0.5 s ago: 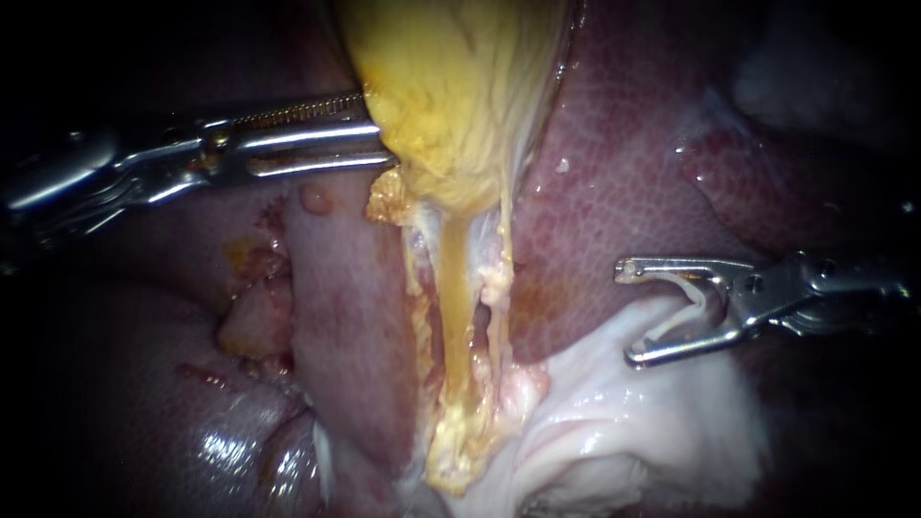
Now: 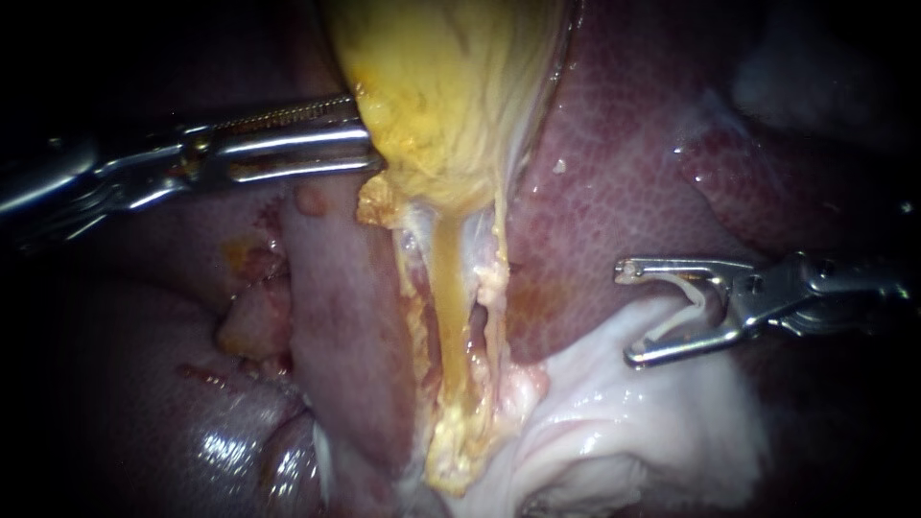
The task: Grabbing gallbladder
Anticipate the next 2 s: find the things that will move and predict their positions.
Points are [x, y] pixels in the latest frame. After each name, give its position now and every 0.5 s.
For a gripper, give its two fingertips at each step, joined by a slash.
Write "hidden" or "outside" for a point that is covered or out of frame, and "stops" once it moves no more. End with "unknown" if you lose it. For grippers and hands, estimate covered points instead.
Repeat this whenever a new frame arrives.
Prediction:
left forceps gripper: [378, 102]/[389, 147] [302, 150]/[309, 200] [328, 168]/[337, 206] [355, 187]/[365, 211] [376, 201]/[387, 216]

